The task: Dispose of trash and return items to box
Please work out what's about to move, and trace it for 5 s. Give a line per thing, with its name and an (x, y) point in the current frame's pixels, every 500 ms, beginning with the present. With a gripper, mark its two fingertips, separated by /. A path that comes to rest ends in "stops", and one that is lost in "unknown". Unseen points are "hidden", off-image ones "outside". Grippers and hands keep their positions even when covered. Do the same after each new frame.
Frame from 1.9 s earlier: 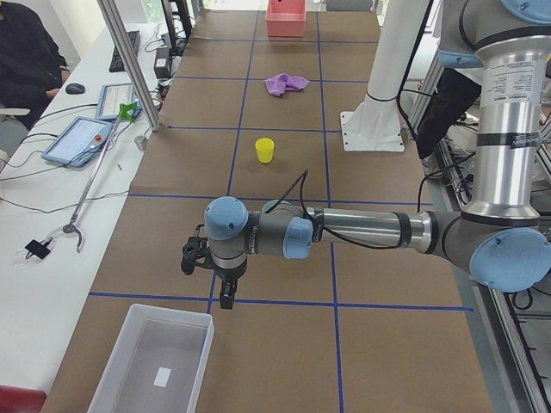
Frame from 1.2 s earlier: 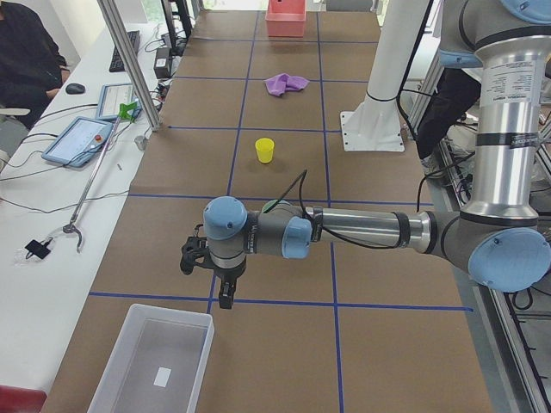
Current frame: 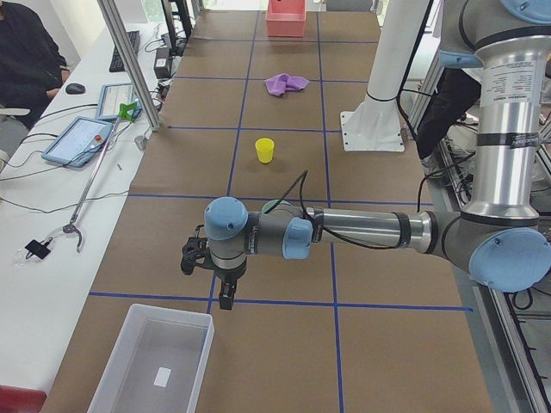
robot's left gripper: (229, 304)/(235, 273) (226, 299)/(233, 268) (224, 269)/(231, 240) (248, 228)/(249, 203) (268, 234)/(267, 211) (270, 242)/(269, 220) (274, 235)/(273, 222) (279, 222)/(279, 221) (262, 223)/(262, 222) (210, 275)/(210, 275) (177, 328)/(176, 328)

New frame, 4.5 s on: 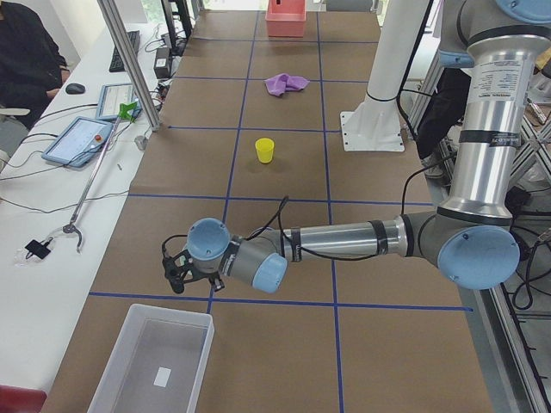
robot's left gripper: (212, 273)/(212, 273) (178, 327)/(177, 326) (165, 358)/(164, 358) (164, 368)/(160, 363) (155, 353)/(144, 333) (152, 285)/(141, 256) (192, 229)/(183, 204) (216, 196)/(208, 175) (224, 181)/(216, 160) (228, 174)/(220, 153) (241, 161)/(234, 142)
robot's right gripper: (279, 3)/outside (279, 5)/outside (278, 5)/outside (278, 5)/outside (277, 7)/outside (278, 15)/(278, 9) (276, 33)/(276, 27) (276, 57)/(277, 50) (283, 77)/(282, 68) (282, 83)/(282, 75) (278, 75)/(278, 75)

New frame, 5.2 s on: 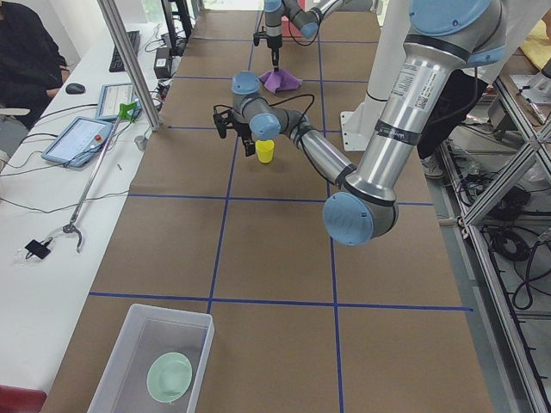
yellow cup: (264, 150) (264, 150) (264, 150) (266, 150) (266, 148) (252, 145) (222, 171) (191, 197) (172, 243) (160, 297) (158, 313)
purple cloth: (280, 81) (270, 67) (260, 53) (257, 40) (261, 30) (269, 19) (276, 12) (283, 4) (285, 7) (286, 14) (286, 14)
robot's left gripper: (247, 156)/(240, 138) (265, 156)/(258, 139) (272, 159)/(267, 145) (274, 161)/(269, 150) (271, 154)/(270, 153) (257, 147)/(256, 146) (227, 154)/(227, 154) (192, 194)/(192, 194) (164, 253)/(164, 252) (159, 307)/(159, 306) (161, 350)/(161, 349)
robot's right gripper: (277, 71)/(277, 71) (268, 54)/(268, 53) (261, 39)/(261, 39) (260, 29)/(261, 29) (266, 18)/(266, 18) (274, 7)/(274, 7) outside outside outside outside outside

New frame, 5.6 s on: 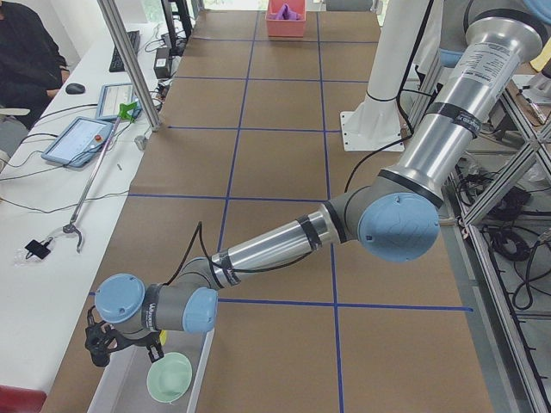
yellow cup: (155, 331) (166, 335) (173, 337) stops
robot's left gripper: (157, 344)/(156, 343) (171, 338)/(170, 337) (177, 346)/(173, 331) (159, 322)/(155, 290) (154, 295)/(160, 264) (211, 286)/(217, 255) (231, 285)/(236, 254) (232, 287)/(237, 256) (232, 290)/(237, 259) stops
robot's right gripper: outside outside outside outside outside outside (275, 1)/outside (275, 5)/outside stops

